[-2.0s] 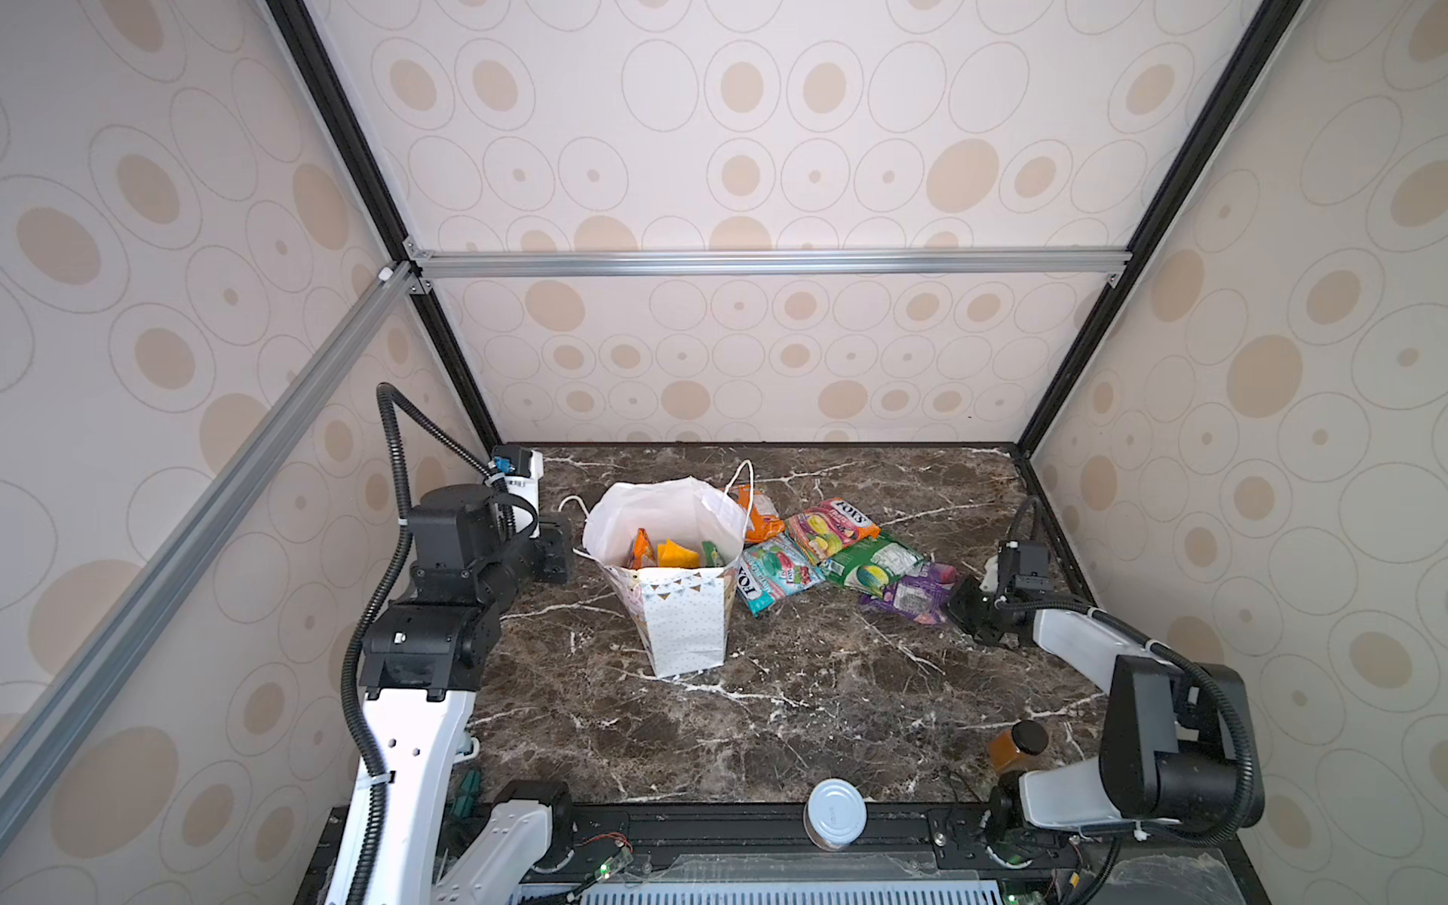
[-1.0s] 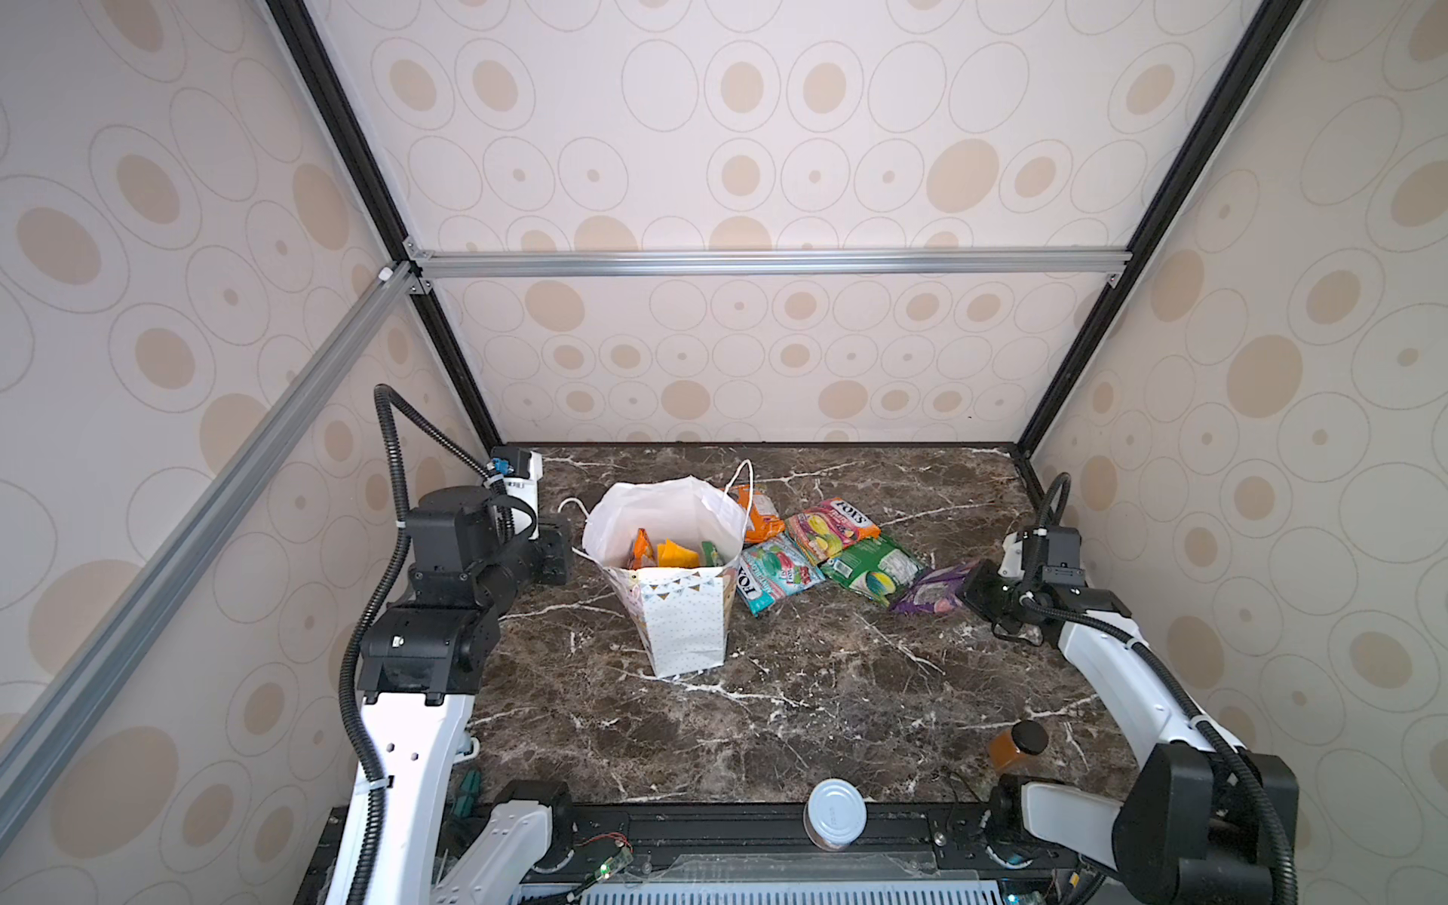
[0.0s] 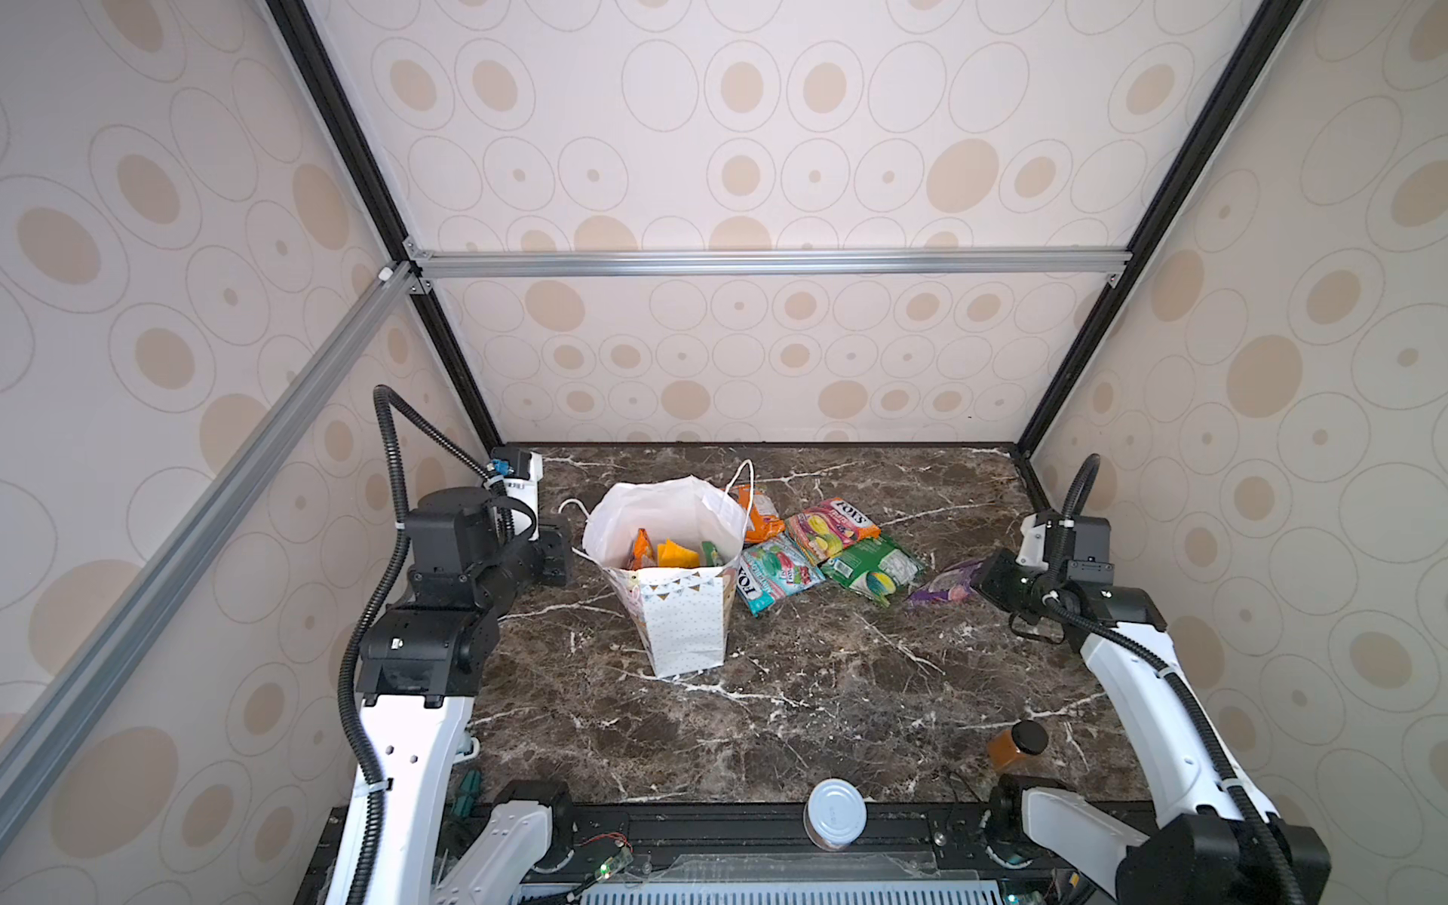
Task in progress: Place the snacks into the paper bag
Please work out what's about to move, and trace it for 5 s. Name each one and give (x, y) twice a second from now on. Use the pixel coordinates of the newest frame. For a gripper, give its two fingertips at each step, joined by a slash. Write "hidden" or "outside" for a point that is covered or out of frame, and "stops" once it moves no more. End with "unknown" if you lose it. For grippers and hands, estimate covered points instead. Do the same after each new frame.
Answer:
purple snack packet: (950, 584) (951, 563) (952, 543) (932, 517) (902, 490) (866, 457) (824, 421) (763, 402) (700, 429) (683, 450) (667, 483)
right gripper: (973, 581)/(977, 572) (971, 561)/(975, 552) (968, 541)/(973, 532) (953, 509)/(958, 500) (927, 477)/(931, 468) (892, 440)/(897, 431) (848, 402)/(853, 393) (785, 379)/(790, 370) (718, 403)/(724, 394) (697, 416)/(704, 410) (674, 452)/(681, 445)

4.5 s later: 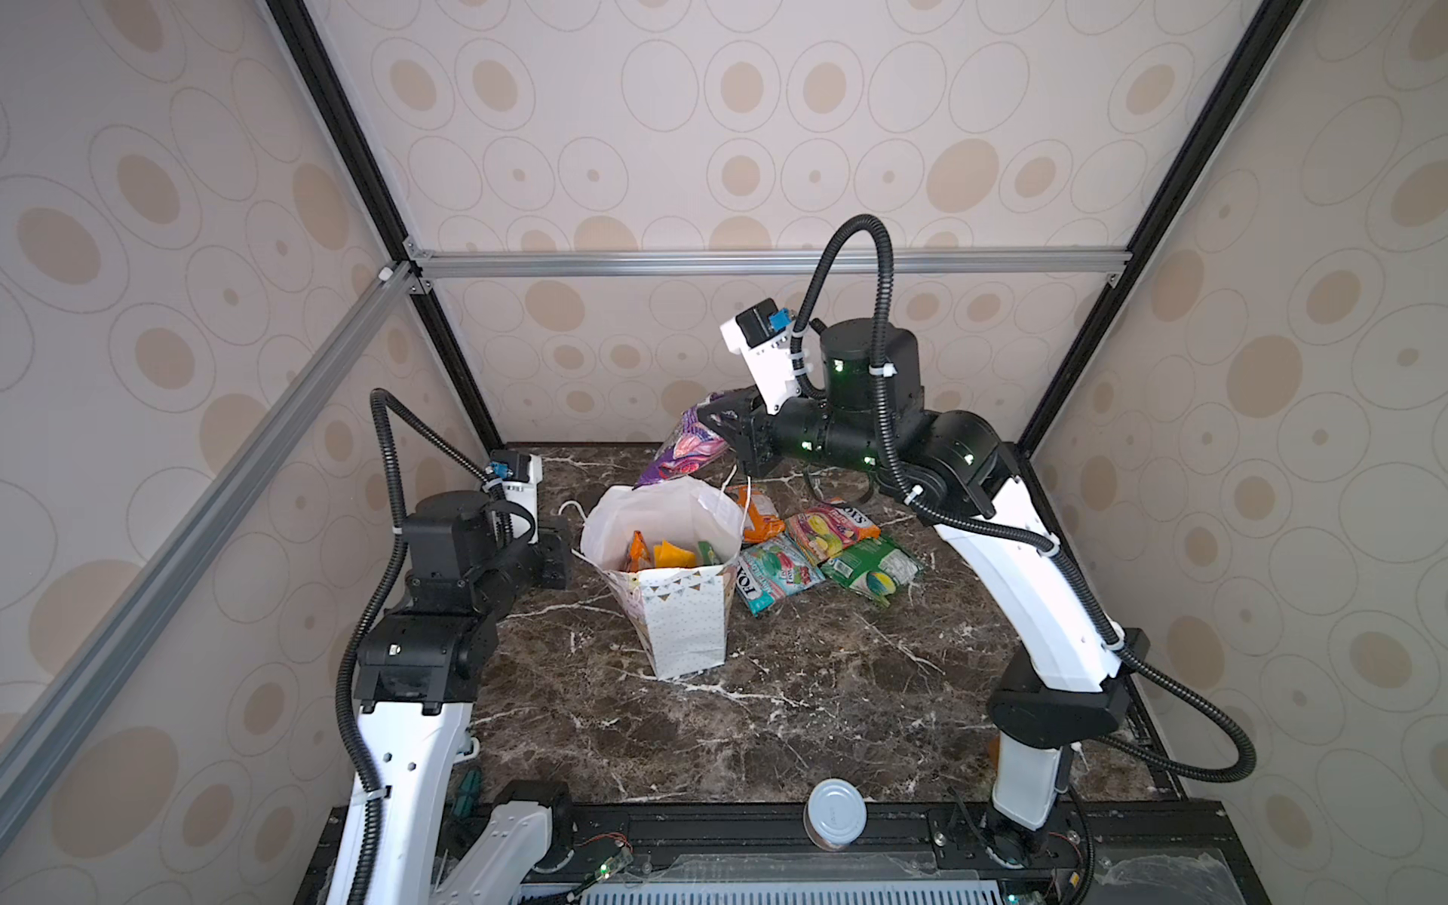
purple snack packet: (683, 450) (667, 483) (658, 516) (654, 530) (645, 543) stops
right gripper: (697, 416)/(704, 410) (674, 452)/(681, 445) (664, 484)/(671, 477) (657, 495)/(664, 488) (642, 515)/(649, 509) (640, 530)/(653, 523) (654, 523)/(674, 510) (667, 519)/(685, 502) (641, 535)/(661, 522) stops

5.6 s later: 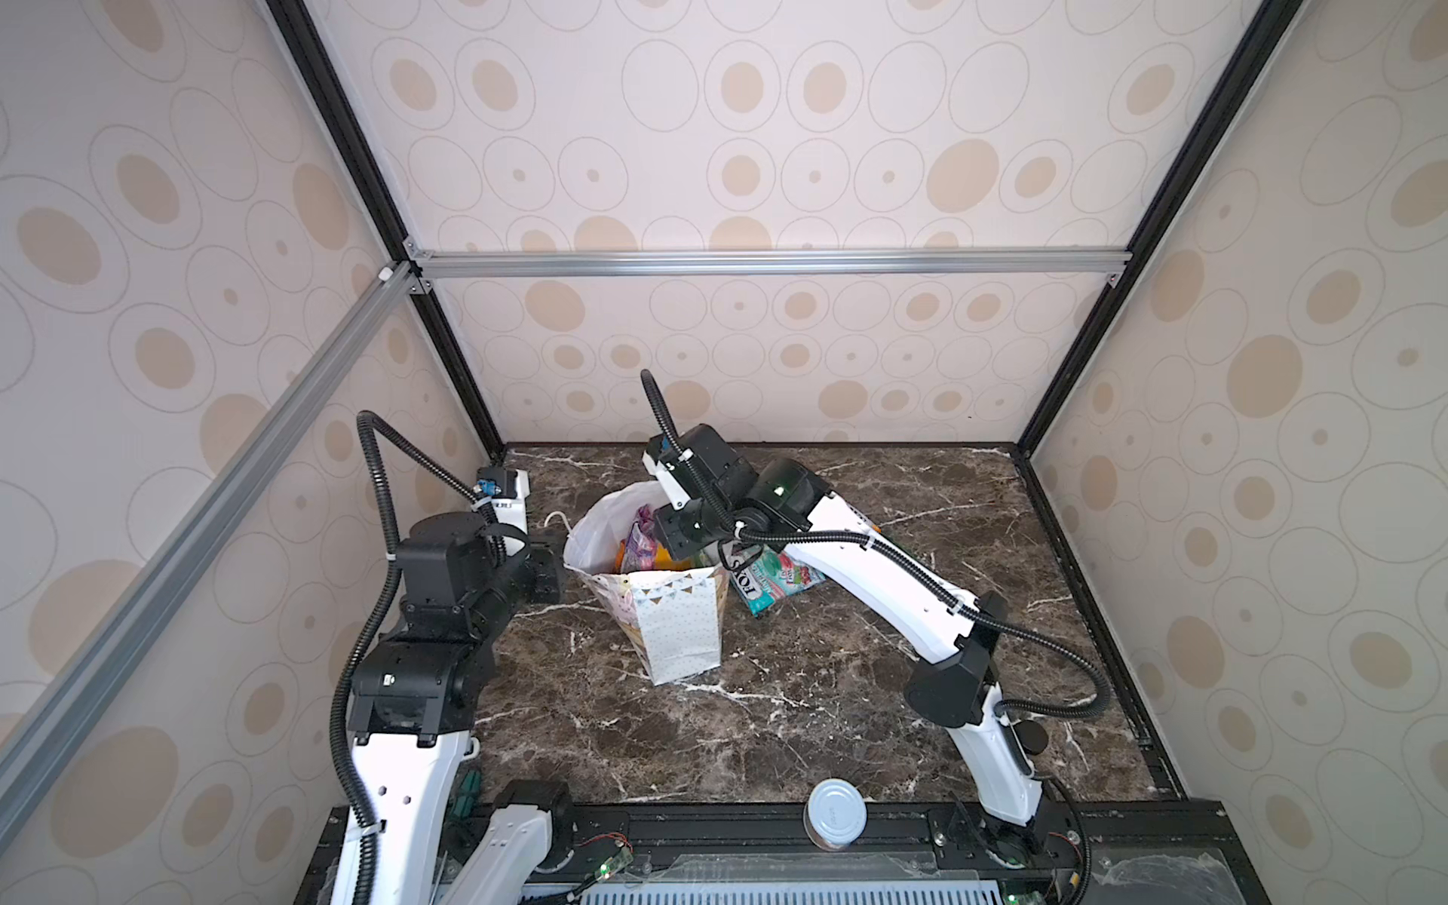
right gripper: (654, 525)/(672, 511) (735, 545)/(752, 530) (817, 566)/(832, 549) (898, 586)/(912, 568) (893, 615)/(909, 595) (882, 609)/(901, 588) (871, 600)/(892, 580) (863, 593)/(884, 572) stops

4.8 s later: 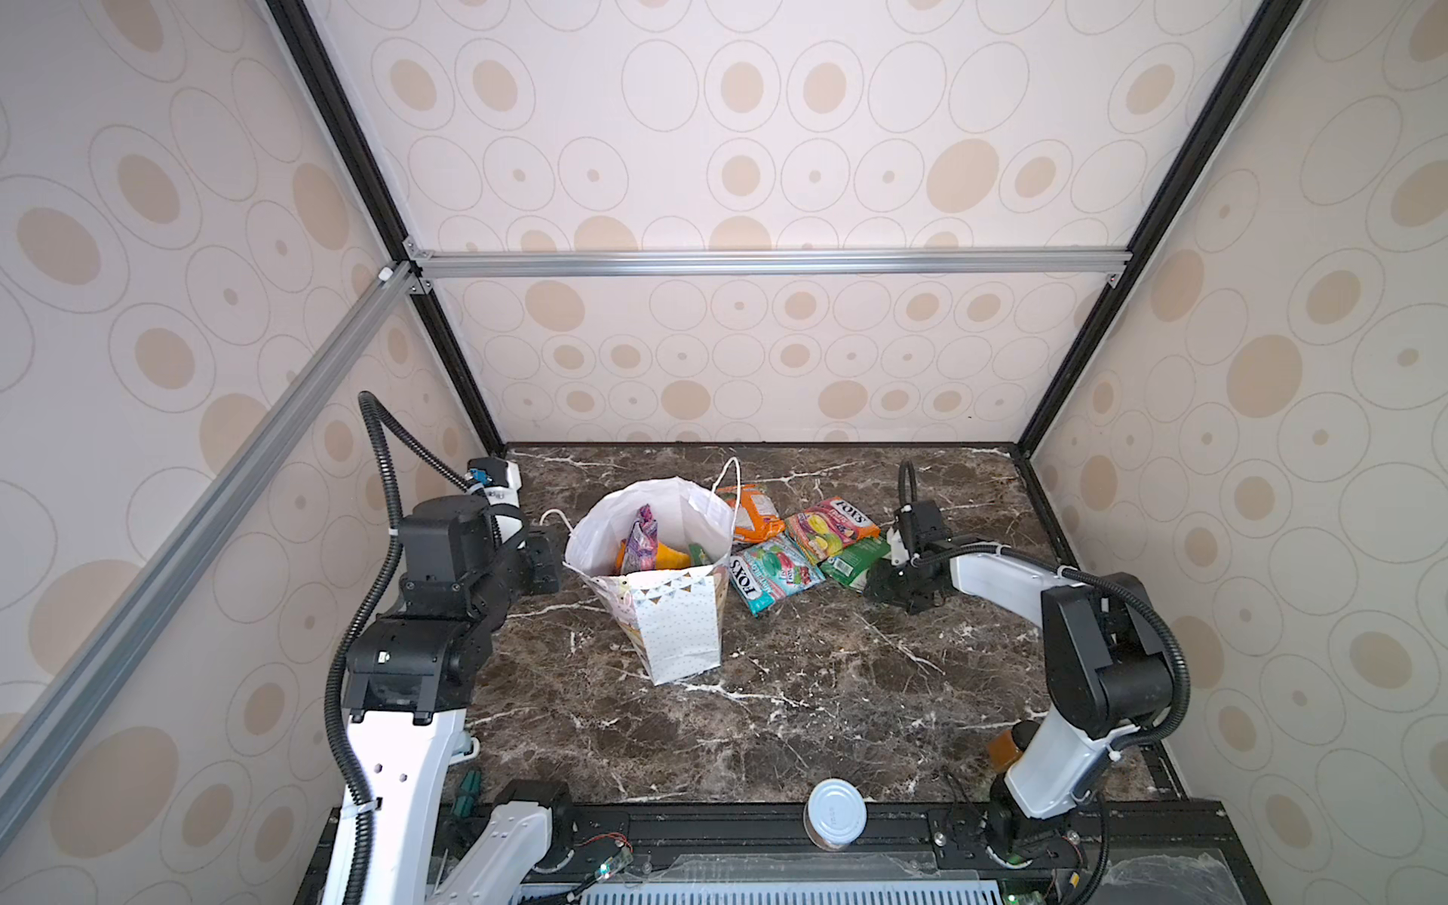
green snack packet: (871, 568) (873, 568) (886, 568) (899, 567) (910, 563) (900, 548) (880, 525) (831, 510) (774, 495) (699, 493) (681, 495)
right gripper: (860, 591)/(876, 575) (869, 586)/(876, 579) (880, 582)/(887, 575) (893, 578)/(900, 571) (905, 571)/(912, 564) (894, 563)/(901, 556) (876, 545)/(882, 538) (833, 533)/(840, 526) (783, 523)/(790, 516) (710, 523)/(717, 516) (687, 517)/(694, 511)

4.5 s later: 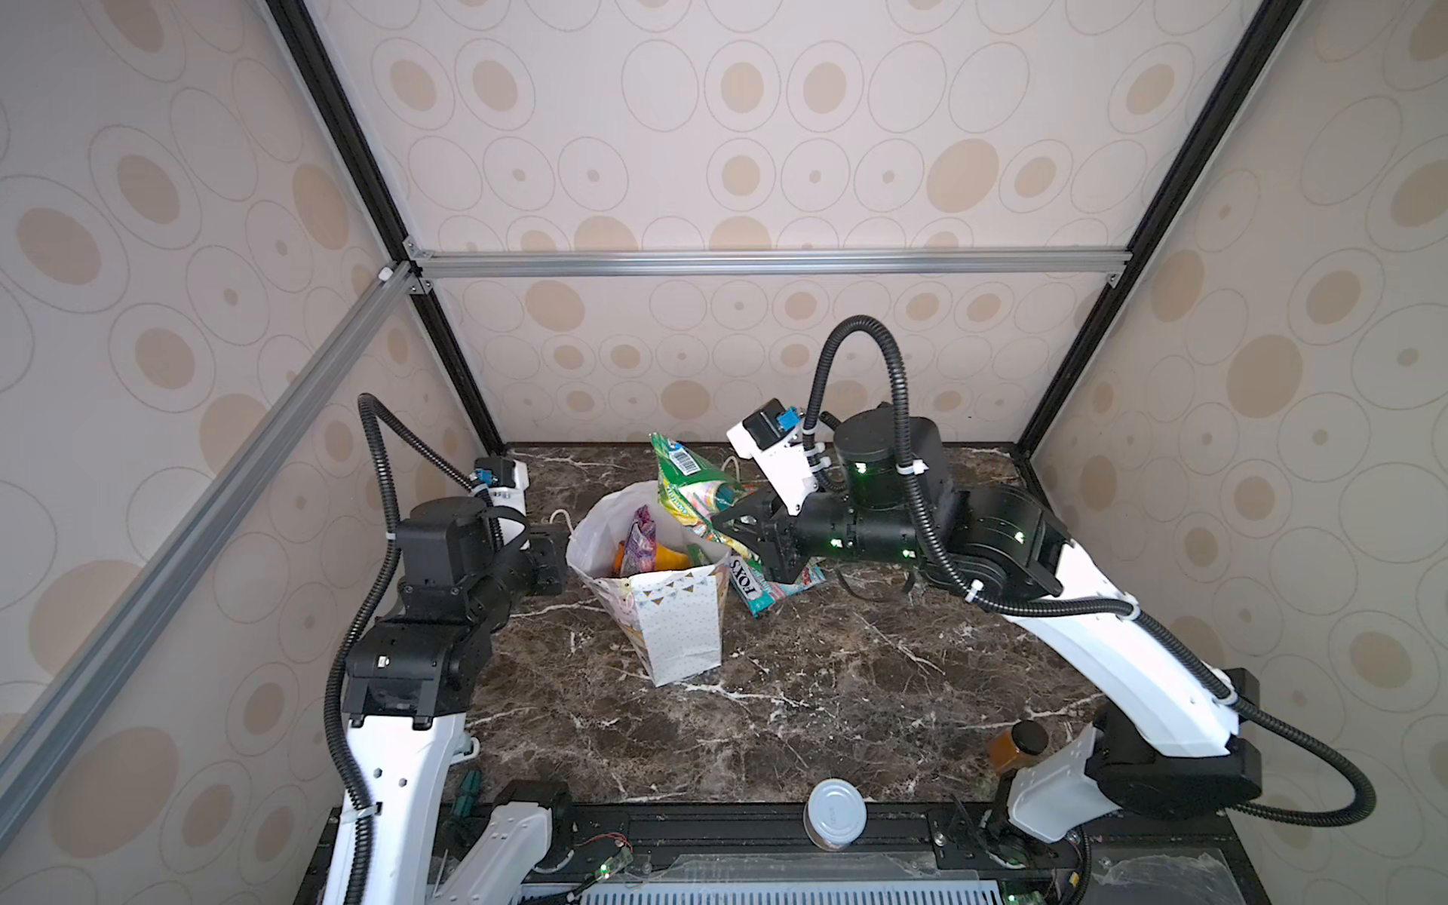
green snack packet: (699, 493) (681, 495) (662, 497) (657, 505) (656, 514) (667, 532) (674, 545) stops
right gripper: (710, 523)/(717, 516) (687, 517)/(694, 511) (663, 512)/(670, 506) (656, 516)/(663, 510) (654, 523)/(661, 516) (659, 520)/(674, 503) (672, 519)/(693, 495) (708, 523)/(731, 502) (789, 552)/(812, 531) (839, 564)/(860, 546) (860, 572)/(880, 557)

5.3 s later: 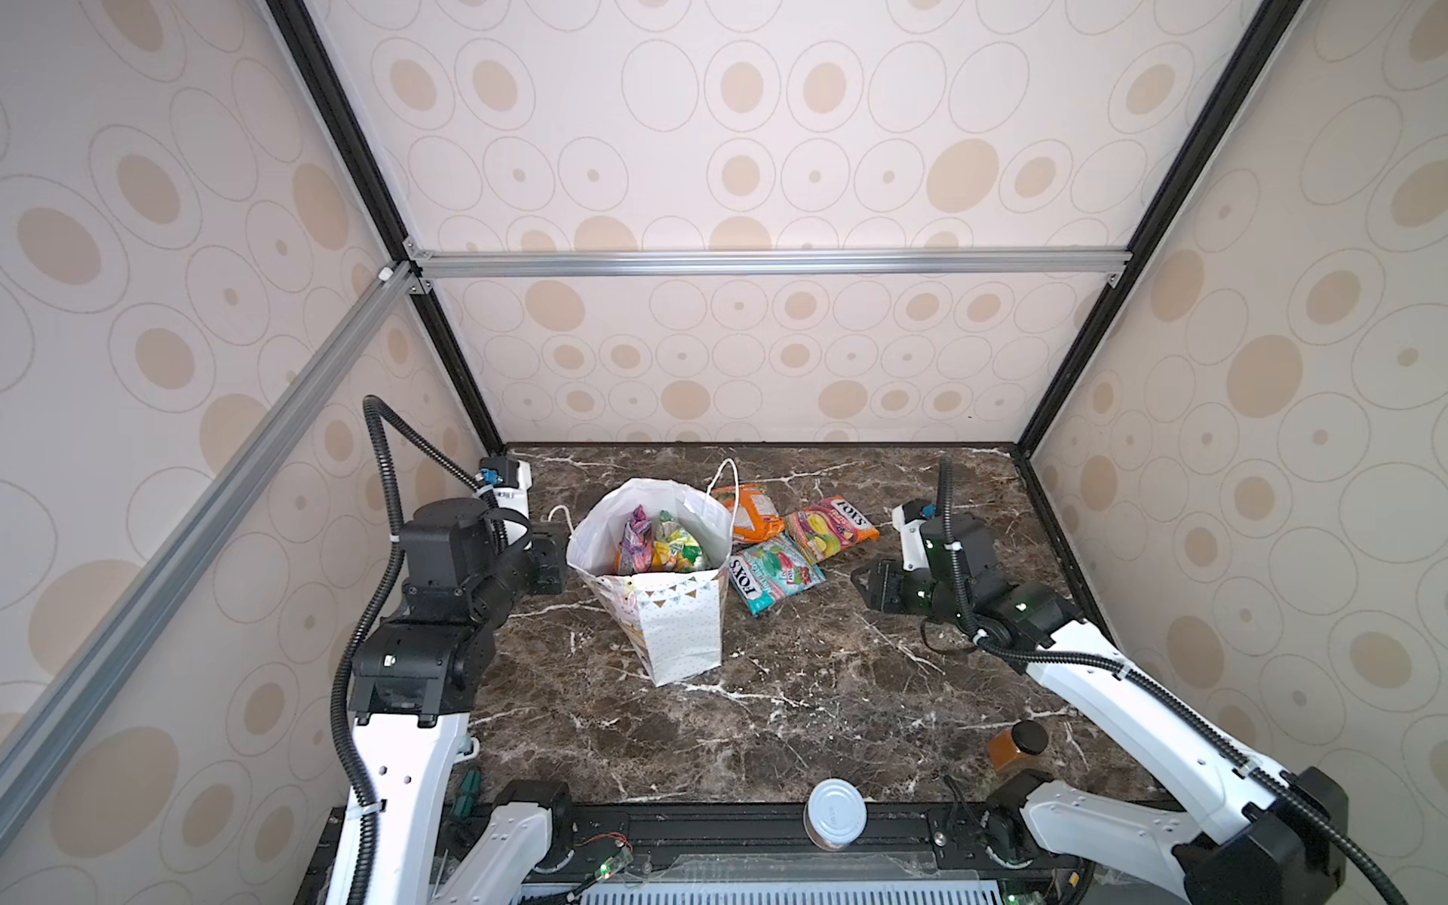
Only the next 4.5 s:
right gripper: (853, 579)/(873, 563) (828, 588)/(846, 568) (814, 593)/(833, 572) (801, 589)/(818, 567) (798, 583)/(812, 561) (797, 581)/(810, 559) (799, 580)/(807, 559) stops

